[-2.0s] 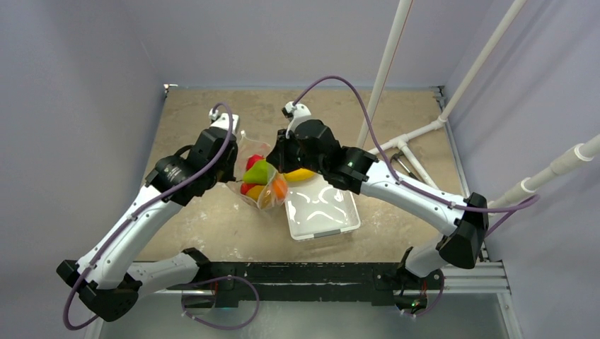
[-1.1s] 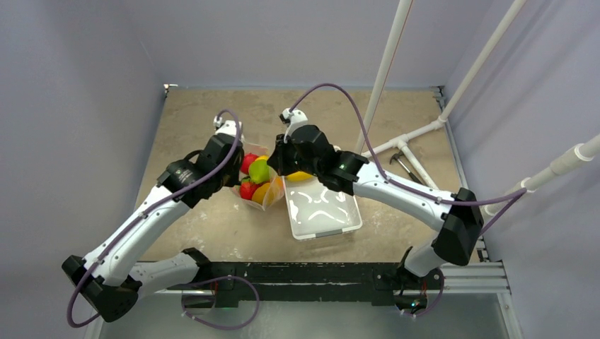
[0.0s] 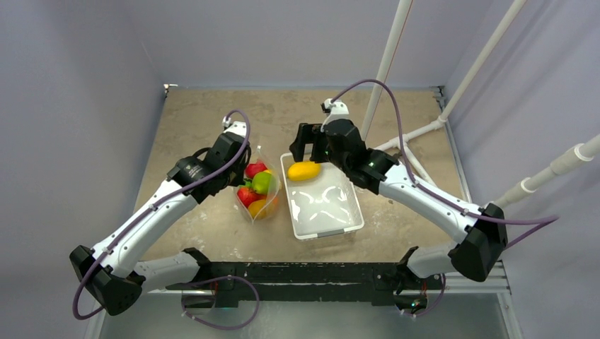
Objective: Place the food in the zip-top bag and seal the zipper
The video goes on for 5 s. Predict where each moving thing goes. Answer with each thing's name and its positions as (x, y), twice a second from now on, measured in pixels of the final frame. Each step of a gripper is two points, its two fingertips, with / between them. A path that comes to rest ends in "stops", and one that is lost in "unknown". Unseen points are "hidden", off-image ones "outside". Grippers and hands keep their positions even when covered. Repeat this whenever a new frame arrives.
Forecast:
yellow mango: (303, 171) (303, 171) (303, 171) (303, 171) (304, 171) (304, 170) (304, 170) (307, 168) (313, 160) (312, 148) (291, 148)
robot's right gripper: (291, 147)/(317, 144) (295, 162)/(318, 164) (291, 168)/(310, 176) (290, 168)/(306, 178) (294, 165)/(309, 178) (299, 162)/(313, 177) (302, 160)/(311, 170) (306, 161)/(315, 171) (311, 150)/(321, 159) (310, 137)/(322, 140) (284, 140)/(296, 137)

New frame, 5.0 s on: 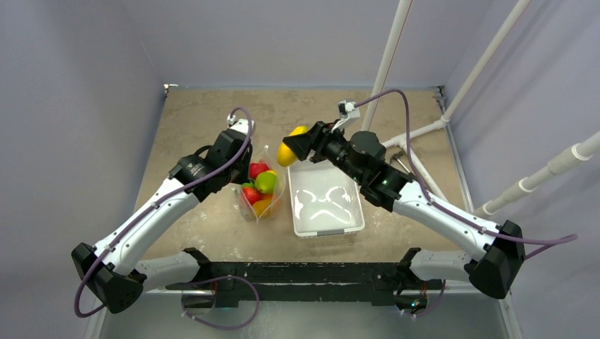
clear zip-top bag of fruit: (260, 187) (260, 188) (260, 188) (260, 188) (261, 188) (258, 194) (263, 208) (260, 219) stops
yellow mango: (292, 146) (269, 173) (253, 184) (251, 175) (251, 173) (252, 178) (264, 193) (264, 203) stops
robot's left gripper: (245, 171)/(245, 171) (246, 172)/(246, 172) (245, 172)/(245, 172) (245, 172)/(245, 172) (246, 172)/(246, 172) (248, 171)/(248, 171) (257, 182)/(257, 182) (259, 193)/(259, 193) stops
robot's right gripper: (286, 138)/(299, 136) (261, 167)/(274, 162) (245, 173)/(266, 168) (248, 165)/(272, 162) (267, 149)/(291, 144) (279, 155)/(301, 142) (287, 183)/(299, 158) (288, 200)/(289, 181) (283, 211)/(281, 195) (281, 210)/(279, 201) (279, 208)/(279, 208)

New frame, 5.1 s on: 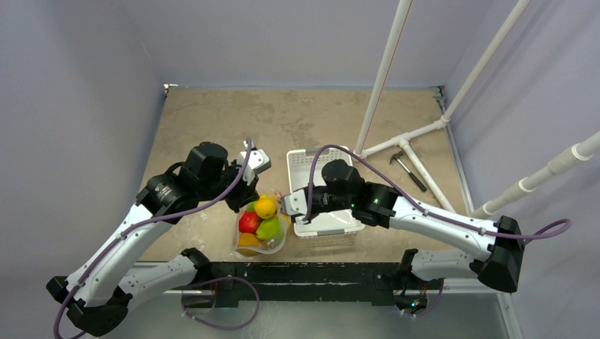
clear zip-top bag of fruit: (261, 222) (260, 221) (262, 214) (263, 211) (268, 213) (266, 209) (260, 214) (259, 216) (258, 220) stops
yellow mango: (266, 207) (262, 203) (265, 195) (273, 192) (278, 194) (275, 189) (270, 196) (270, 198) (270, 202) stops
robot's left gripper: (259, 197)/(259, 197) (252, 196)/(252, 196) (246, 172)/(255, 187) (266, 166)/(276, 194) (279, 175)/(284, 200) (272, 182)/(277, 200) (270, 193)/(270, 193) (269, 199)/(269, 199) stops
robot's right gripper: (280, 206)/(280, 206) (279, 193)/(279, 193) (274, 182)/(274, 182) (274, 183)/(274, 183) (275, 186)/(275, 186) (275, 178)/(275, 178) (275, 177)/(275, 176) (289, 184)/(293, 160) (283, 204)/(283, 180) (277, 202)/(277, 185) (273, 201)/(273, 191)

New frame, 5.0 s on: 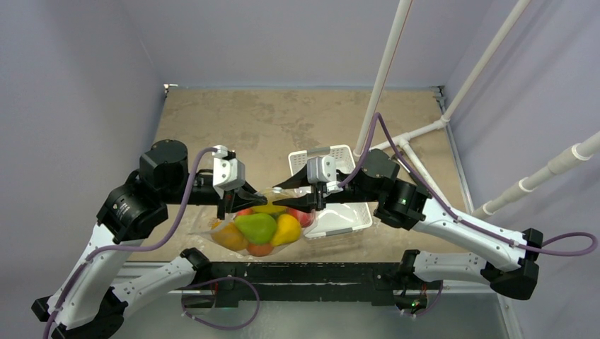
clear zip-top bag of fruit: (257, 223) (258, 222) (271, 220) (275, 221) (275, 221) (279, 222) (293, 216) (290, 217) (261, 221) (247, 222) (249, 224)
yellow mango: (269, 205) (270, 203) (278, 203) (282, 206) (283, 205) (288, 206) (296, 200) (294, 201) (270, 205) (259, 203) (261, 209)
robot's left gripper: (267, 202)/(267, 202) (268, 201)/(268, 201) (269, 195)/(270, 207) (275, 188)/(275, 201) (277, 193)/(277, 195) (277, 195)/(277, 196) (273, 193)/(273, 195) (266, 194)/(266, 195) (254, 200)/(254, 201) (251, 199)/(252, 200) (256, 202)/(257, 202)
robot's right gripper: (273, 202)/(273, 190) (271, 196)/(271, 196) (270, 198)/(270, 198) (271, 200)/(271, 200) (272, 199)/(272, 199) (274, 196)/(274, 196) (277, 190)/(277, 190) (276, 189)/(276, 189) (274, 181)/(274, 181) (270, 197)/(271, 183) (268, 205)/(268, 185)

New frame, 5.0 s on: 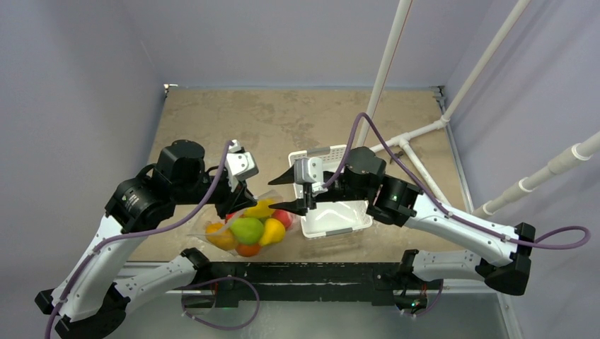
clear zip-top bag of fruit: (249, 224) (254, 230) (252, 221) (255, 229) (261, 206) (270, 192) (282, 181) (294, 166) (301, 159) (303, 153) (297, 170)
yellow mango: (261, 209) (265, 213) (263, 204) (266, 210) (272, 189) (278, 174) (289, 165) (300, 149) (311, 140) (317, 138) (308, 153)
robot's left gripper: (256, 201)/(257, 202) (257, 203)/(258, 204) (258, 203)/(258, 204) (258, 199)/(259, 200) (258, 191)/(258, 192) (258, 188)/(258, 189) (255, 185)/(256, 186) (246, 182)/(247, 183) (242, 177)/(246, 182) (240, 158)/(253, 171) (244, 140)/(261, 159)
robot's right gripper: (269, 205)/(269, 185) (262, 203)/(261, 190) (260, 201)/(260, 201) (263, 193)/(263, 193) (274, 174)/(274, 174) (284, 154)/(284, 154) (301, 135)/(301, 135) (320, 116)/(320, 116) (324, 115)/(324, 115) (317, 120)/(317, 120) (302, 136)/(302, 136)

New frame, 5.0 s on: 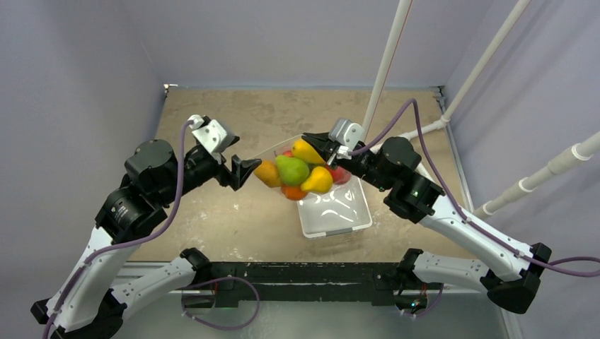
clear zip-top bag of fruit: (298, 169) (286, 184) (282, 184) (300, 188) (298, 184) (279, 165) (257, 145) (253, 151) (260, 160) (265, 166) (266, 169)
yellow mango: (308, 153) (298, 163) (291, 162) (308, 171) (304, 168) (283, 149) hidden hidden hidden hidden hidden
robot's left gripper: (243, 140)/(261, 159) (259, 141)/(275, 170) (272, 157)/(282, 183) (282, 176)/(282, 176) (279, 173)/(279, 173) (268, 159)/(268, 159) (246, 132)/(246, 132) (242, 132)/(242, 132) (261, 152)/(261, 152) (267, 170)/(284, 179) (269, 174)/(293, 184)
robot's right gripper: (303, 135)/(303, 135) (296, 148)/(296, 148) (294, 157)/(294, 157) (294, 158)/(294, 158) (292, 156)/(292, 155) (298, 141)/(304, 129) (308, 129)/(327, 113) (315, 131)/(341, 116) (312, 138)/(339, 124) (308, 154)/(332, 144) (311, 155)/(334, 151)

